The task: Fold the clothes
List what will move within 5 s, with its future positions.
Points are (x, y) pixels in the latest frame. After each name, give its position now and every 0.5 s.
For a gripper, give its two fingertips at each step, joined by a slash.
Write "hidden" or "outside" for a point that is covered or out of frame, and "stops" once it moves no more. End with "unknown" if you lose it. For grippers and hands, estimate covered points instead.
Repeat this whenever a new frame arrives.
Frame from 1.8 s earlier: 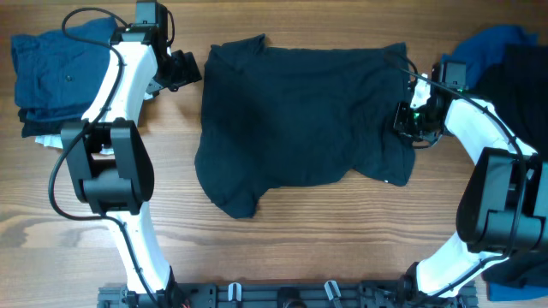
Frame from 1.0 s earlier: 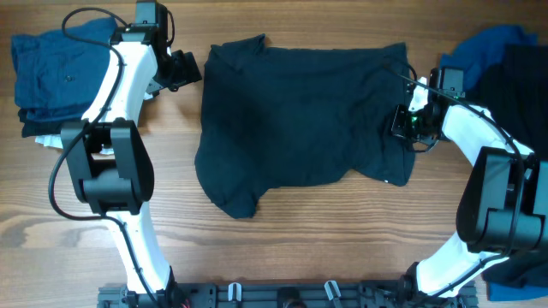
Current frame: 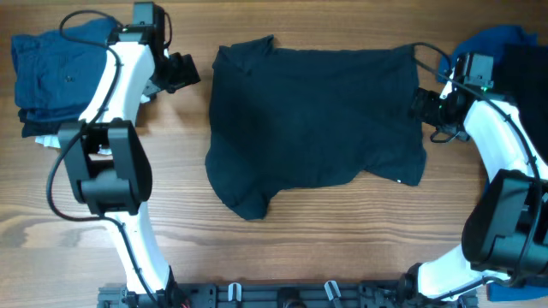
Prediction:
robot's left gripper: (157, 95)/(192, 82) (157, 85)/(193, 65) (205, 163)/(210, 160) (213, 168)/(213, 168) (215, 152)/(215, 152) (197, 120)/(204, 117) (166, 86)/(182, 78) (172, 104)/(189, 95) stops
robot's right gripper: (411, 110)/(449, 125) (405, 148)/(442, 170) (412, 100)/(447, 121) (413, 98)/(447, 119) (413, 97)/(447, 119) (413, 97)/(447, 119) (412, 84)/(426, 122) (424, 89)/(420, 125) (416, 149)/(422, 152) (392, 162)/(408, 169) (415, 159)/(415, 159)

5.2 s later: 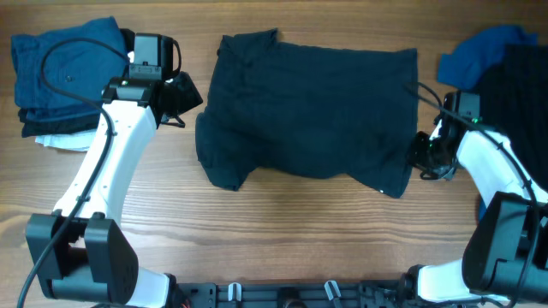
dark teal t-shirt: (309, 112) (309, 112) (312, 116) (325, 122) (325, 121) (330, 118) (335, 115) stops
robot's left gripper: (170, 105)/(192, 94) (171, 107)/(193, 96) (171, 107)/(193, 96) (185, 141)/(206, 130) (219, 158)/(219, 158) (225, 147)/(225, 147) (226, 141)/(227, 141) (209, 101)/(220, 98) (210, 120)/(223, 115) (220, 123)/(231, 118) (219, 123)/(230, 118)
robot's right gripper: (408, 161)/(420, 167) (392, 158)/(400, 164) (410, 182)/(410, 182) (406, 164)/(430, 178) (396, 164)/(396, 164) (383, 172)/(383, 172) (426, 163)/(426, 164) (433, 127)/(458, 146) (384, 137)/(384, 137) (396, 139)/(396, 139) (450, 149)/(453, 151)

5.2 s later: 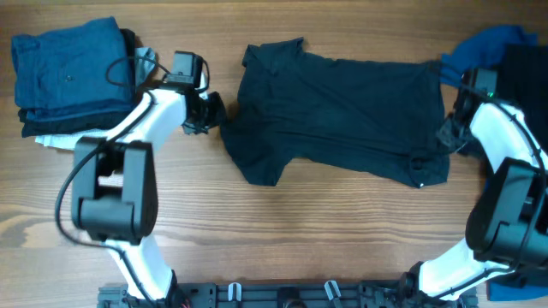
robot's left gripper: (212, 123)/(224, 118) (226, 135)/(226, 135) (231, 130)/(231, 130) (231, 125)/(231, 125) (231, 122)/(231, 122) (230, 120)/(230, 120) (229, 120)/(229, 120) (217, 121)/(223, 120) (238, 185)/(248, 180) (256, 181)/(271, 177) (253, 185)/(253, 185)
robot's right gripper: (459, 146)/(460, 147) (378, 138)/(378, 138) (287, 135)/(288, 136) (271, 161)/(271, 161) (286, 168)/(286, 168) (279, 159)/(279, 159) (274, 176)/(274, 176) (295, 175)/(295, 175) stops

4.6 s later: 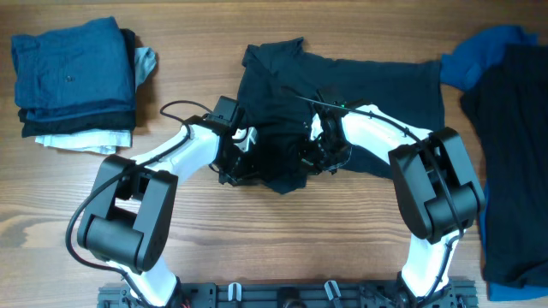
robot's left gripper: (259, 182)/(266, 180) (247, 182)/(247, 182) (227, 166)/(232, 165) (232, 184)/(255, 181) (241, 176)/(259, 171) (245, 180)/(260, 173) (251, 174)/(262, 169) (254, 174)/(265, 169) (238, 158)/(238, 158) (226, 156)/(227, 155) (227, 157)/(228, 157)
robot's right gripper: (294, 173)/(294, 173) (294, 173)/(294, 173) (293, 172)/(293, 172) (293, 172)/(293, 172) (293, 172)/(293, 172) (293, 172)/(293, 172) (293, 172)/(293, 172) (293, 172)/(293, 172) (310, 145)/(310, 145) (390, 156)/(413, 170) (406, 168)/(423, 177)

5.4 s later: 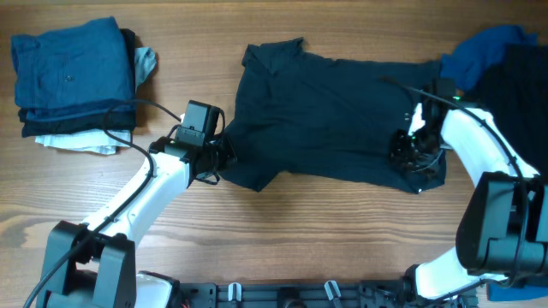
robot's left gripper: (227, 157)/(228, 156) (226, 157)/(228, 156) (226, 157)/(227, 156) (213, 170)/(241, 164) (223, 173)/(245, 173) (223, 173)/(246, 173) (224, 174)/(246, 173) (224, 176)/(245, 175) (224, 176)/(245, 175) (224, 177)/(246, 176) (221, 179)/(243, 176)
robot's right gripper: (386, 162)/(407, 169) (404, 167)/(405, 168) (448, 164)/(448, 164) (437, 150)/(460, 162) (447, 176)/(468, 193) (445, 171)/(467, 197) (441, 177)/(456, 198) (441, 181)/(456, 200) (437, 176)/(452, 198) (442, 183)/(443, 186) (439, 181)/(440, 181)

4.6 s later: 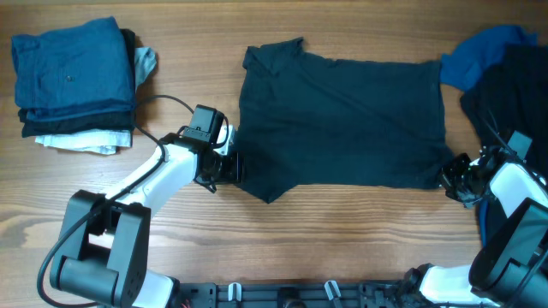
dark teal t-shirt: (339, 122) (339, 122) (339, 122) (339, 123) (338, 119) (351, 103) (324, 116) (318, 152) (336, 169) (337, 145) (337, 127)
robot's left gripper: (224, 177)/(246, 176) (221, 179)/(242, 176) (225, 173)/(243, 173) (244, 179)/(244, 179) (238, 160)/(238, 160) (215, 53)/(215, 53) (150, 9)/(150, 9) (112, 110)/(112, 110) (196, 40)/(196, 40) (239, 29)/(243, 28) (175, 38)/(199, 29)
robot's right gripper: (441, 182)/(441, 183) (439, 181)/(440, 181) (439, 181)/(440, 181) (439, 181)/(439, 182) (444, 182)/(445, 183) (494, 117)/(494, 117) outside outside (503, 88)/(503, 88) (427, 59)/(429, 60) (420, 43)/(458, 57)

